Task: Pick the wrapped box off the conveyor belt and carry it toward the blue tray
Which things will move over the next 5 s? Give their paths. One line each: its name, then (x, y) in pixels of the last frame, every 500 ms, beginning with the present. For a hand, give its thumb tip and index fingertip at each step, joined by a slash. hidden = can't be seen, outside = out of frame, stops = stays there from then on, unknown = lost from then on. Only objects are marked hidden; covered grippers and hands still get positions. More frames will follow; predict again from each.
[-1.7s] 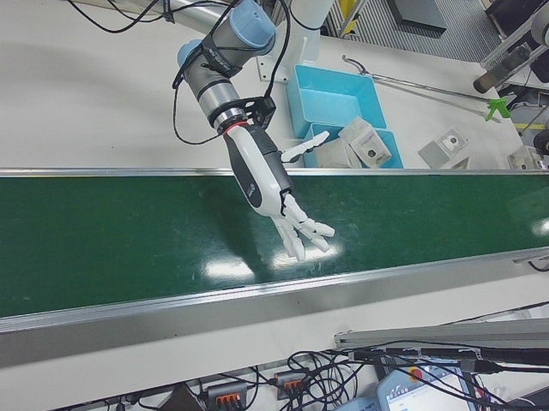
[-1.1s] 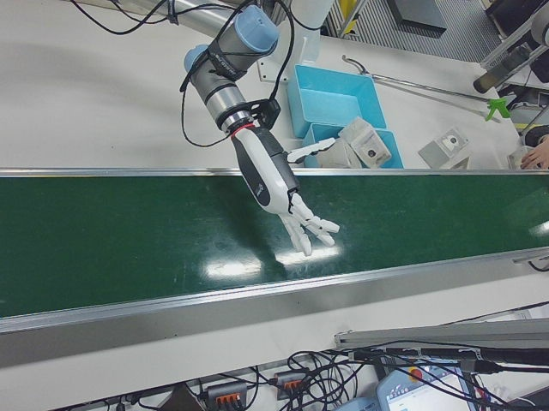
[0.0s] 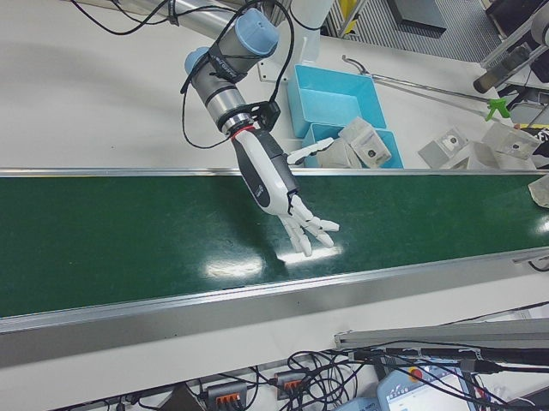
large wrapped white box: (547, 187) (545, 186) (543, 185) (539, 184) (532, 184) (526, 183) (520, 183) (514, 183) (507, 183) (499, 183) (489, 183)
white five-fingered robot hand: (332, 140)/(339, 228) (331, 140)/(337, 230) (329, 141)/(336, 232) (329, 142)/(335, 233) (331, 144)/(337, 232) (332, 147)/(339, 231) (338, 146)/(346, 225) (346, 143)/(356, 217) (351, 140)/(363, 214) (353, 137)/(367, 214) (353, 136)/(367, 213)

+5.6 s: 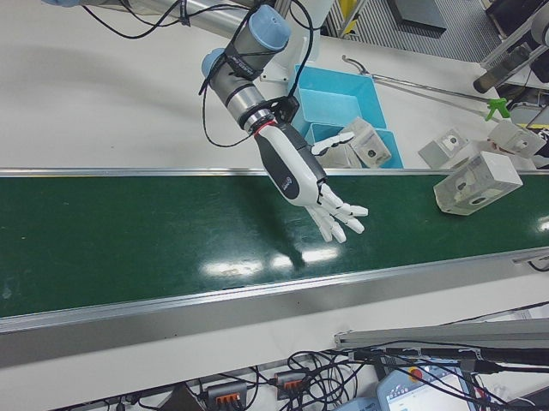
large wrapped white box: (477, 183) (467, 183) (456, 183) (446, 183) (436, 184) (426, 184) (411, 184) (396, 184) (383, 183) (371, 181) (358, 180)
small wrapped white box: (516, 139) (519, 137) (520, 141) (512, 159) (518, 149) (523, 140) (524, 150) (525, 164) (525, 160) (526, 148) (527, 136)
white five-fingered robot hand: (353, 134)/(368, 212) (353, 133)/(368, 212) (353, 133)/(368, 212) (353, 133)/(368, 212) (353, 133)/(368, 212) (354, 133)/(369, 212) (351, 139)/(364, 215) (348, 145)/(358, 218) (346, 148)/(358, 218) stops
human hand: (522, 131)/(504, 146) (522, 131)/(505, 147) (519, 133)/(503, 148) (506, 142)/(490, 151) (508, 140)/(494, 150) (510, 139)/(497, 150) (508, 145)/(499, 157) (506, 152)/(500, 165) (507, 150)/(502, 162) (509, 144)/(505, 155) (512, 137)/(507, 149)

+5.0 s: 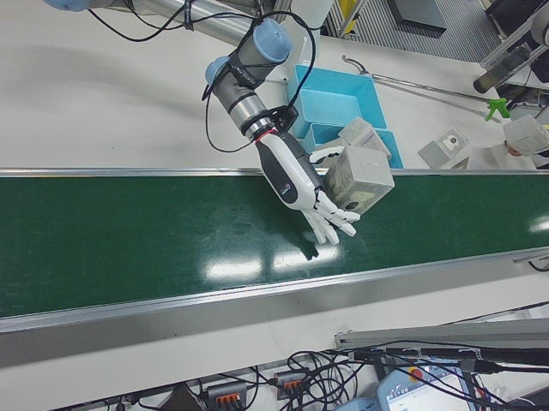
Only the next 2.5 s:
large wrapped white box: (358, 180) (351, 176) (375, 151) (398, 126) (406, 126) (406, 139)
small wrapped white box: (527, 135) (535, 139) (525, 149) (515, 158) (512, 159) (513, 154)
white five-fingered robot hand: (343, 149)/(359, 218) (337, 154)/(357, 205) (357, 137)/(379, 175) (378, 120)/(401, 145) (394, 107)/(419, 140) (408, 95)/(436, 148)
human hand: (512, 137)/(507, 148) (515, 135)/(506, 146) (510, 139)/(498, 150) (504, 143)/(490, 154) (506, 143)/(490, 154) (511, 140)/(494, 153)

